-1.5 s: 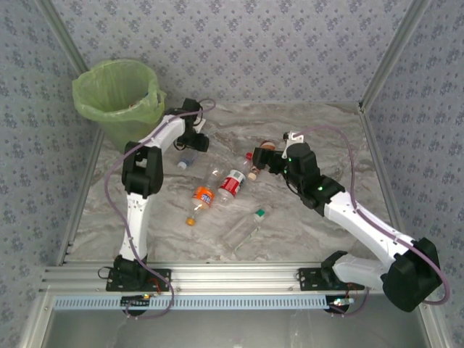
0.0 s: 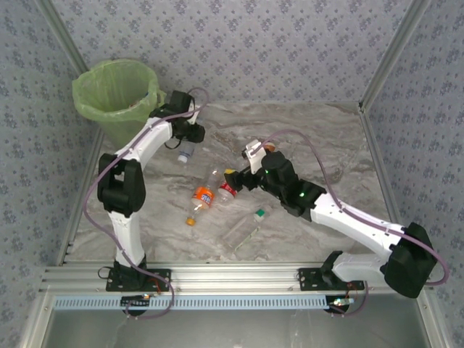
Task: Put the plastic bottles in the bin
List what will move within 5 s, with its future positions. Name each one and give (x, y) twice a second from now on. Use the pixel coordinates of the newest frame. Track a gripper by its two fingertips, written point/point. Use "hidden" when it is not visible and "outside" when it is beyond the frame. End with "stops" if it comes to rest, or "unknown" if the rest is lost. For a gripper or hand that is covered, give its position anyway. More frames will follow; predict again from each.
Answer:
small clear bottle with blue label: (188, 144) (180, 130) (172, 116) (164, 102) (128, 86) hidden hidden hidden hidden hidden hidden
robot's left gripper: (190, 135)/(200, 137) (189, 116)/(199, 118) (178, 95)/(190, 97) (157, 74)/(170, 74) (98, 59)/(112, 55) (77, 69)/(88, 63) (82, 91)/(90, 83) (84, 99)/(98, 81) (87, 95)/(105, 75) (104, 89)/(127, 71) (118, 105)/(141, 90)
robot's right gripper: (228, 170)/(251, 155) (224, 168)/(248, 152) (226, 166)/(250, 150) (226, 165)/(251, 150) (227, 164)/(252, 150) (229, 165)/(254, 150) (232, 166)/(258, 152) (232, 166)/(258, 153) (232, 167)/(257, 153) (240, 163)/(266, 155) (267, 157)/(293, 162)

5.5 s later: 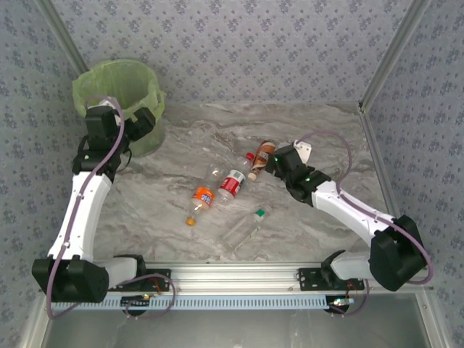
brown coffee bottle: (261, 159) (261, 159) (262, 160) (265, 162) (270, 165) (276, 170) (268, 159) (260, 151) (254, 150) (254, 148) (247, 145)
robot's left gripper: (125, 129)/(147, 114) (124, 139)/(148, 126) (126, 140)/(150, 128) (127, 143)/(151, 131) (144, 143)/(163, 130) (197, 155)/(214, 146) (236, 165)/(250, 169) (248, 167)/(260, 174) (254, 168)/(259, 171) (253, 166)/(258, 169) (242, 164)/(248, 166)
robot's right gripper: (276, 160)/(301, 169) (269, 150)/(289, 160) (259, 146)/(278, 156) (261, 152)/(277, 159) (269, 153)/(281, 159) (274, 155)/(286, 160) (266, 145)/(277, 149) (253, 138)/(262, 143) (249, 138)/(257, 142) (249, 136)/(264, 144) (261, 135)/(280, 142)

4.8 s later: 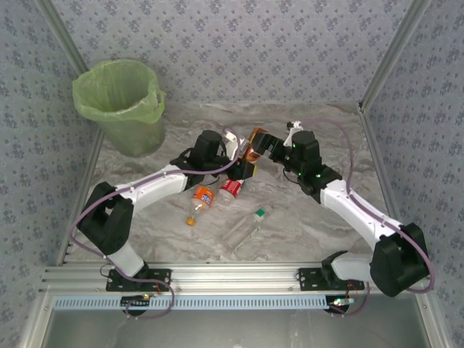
brown coffee bottle: (254, 148) (237, 140) (223, 123) (194, 98) (139, 71) (108, 53) hidden hidden hidden hidden hidden
robot's left gripper: (251, 165)/(256, 168) (233, 157)/(239, 160) (218, 140)/(226, 142) (189, 118)/(199, 119) (142, 94)/(153, 93) (112, 73)/(121, 69) (121, 84)/(131, 79) (123, 81)/(143, 67) (132, 86)/(155, 74) (149, 100)/(173, 91) (166, 116)/(192, 111)
robot's right gripper: (255, 137)/(273, 145) (262, 137)/(284, 143) (265, 142)/(288, 147) (260, 144)/(283, 144) (258, 145)/(281, 144) (261, 147)/(285, 146) (264, 149)/(288, 149) (264, 149)/(288, 149) (266, 152)/(290, 153) (273, 154)/(296, 159) (282, 156)/(304, 165)

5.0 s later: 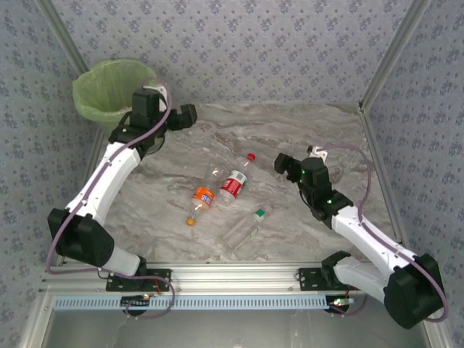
clear bottle with orange label: (205, 192) (205, 192) (205, 192) (205, 192) (205, 193) (205, 192) (203, 191) (200, 189) (198, 184) (195, 166) (186, 146)
clear bottle with red label: (236, 180) (236, 180) (236, 180) (236, 180) (236, 179) (235, 178) (231, 179) (227, 179) (224, 179) stops
robot's left gripper: (166, 115)/(191, 111) (184, 136)/(209, 138) (184, 153)/(209, 156) (196, 182)/(219, 186) (197, 188)/(220, 191) (195, 189)/(216, 192) (200, 183)/(216, 186) (198, 183)/(212, 186) (195, 176)/(210, 178) (194, 156)/(210, 158) (181, 136)/(197, 134)
robot's right gripper: (282, 156)/(304, 165) (270, 171)/(293, 173) (260, 178)/(283, 176) (259, 178)/(282, 176) (259, 178)/(282, 176) (258, 178)/(282, 176) (259, 177)/(283, 176) (259, 178)/(283, 176) (257, 180)/(280, 178) (248, 178)/(272, 175) (234, 175)/(258, 170)

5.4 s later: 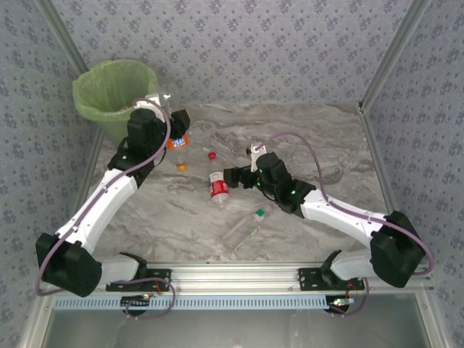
clear bottle with orange label: (175, 129) (150, 110) (126, 92) (102, 70) (98, 62) (104, 78) (110, 89) (117, 96) (120, 99) stops
robot's left gripper: (167, 115)/(183, 111) (142, 88)/(158, 82) (113, 75)/(129, 67) (83, 58)/(99, 48) (89, 40)/(109, 41) (93, 62)/(111, 66) (84, 57)/(111, 61) (79, 52)/(109, 51) (94, 62)/(121, 55) (120, 87)/(143, 75) (143, 121)/(162, 108)
robot's right gripper: (227, 170)/(250, 164) (222, 164)/(245, 158) (229, 164)/(253, 159) (232, 164)/(255, 159) (235, 163)/(258, 159) (235, 164)/(259, 160) (234, 167)/(258, 163) (233, 167)/(257, 164) (238, 169)/(262, 166) (254, 185)/(279, 187) (262, 198)/(284, 212)

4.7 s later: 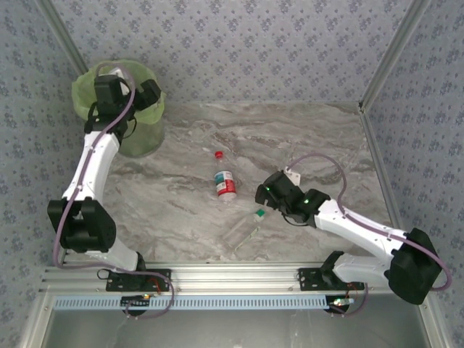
clear bottle with green cap: (244, 229) (244, 229) (244, 229) (246, 228) (252, 224) (261, 212) (263, 193) (260, 179) (257, 170) (256, 166) (252, 162)
robot's left gripper: (132, 99)/(153, 87) (149, 131)/(169, 118) (161, 130)/(181, 119) (167, 138)/(188, 127) (177, 144)/(198, 139) (191, 146)/(211, 144) (216, 151)/(232, 156) (237, 168)/(252, 178) (246, 171)/(258, 182) (251, 173)/(258, 180) (246, 168)/(254, 174)
robot's right gripper: (263, 193)/(287, 200) (257, 198)/(278, 214) (253, 202)/(267, 219) (263, 211)/(268, 220) (272, 205)/(277, 213) (282, 189)/(288, 196) (280, 165)/(287, 171) (270, 147)/(277, 152) (266, 143)/(272, 148) (265, 142)/(272, 146) (263, 145)/(279, 155)

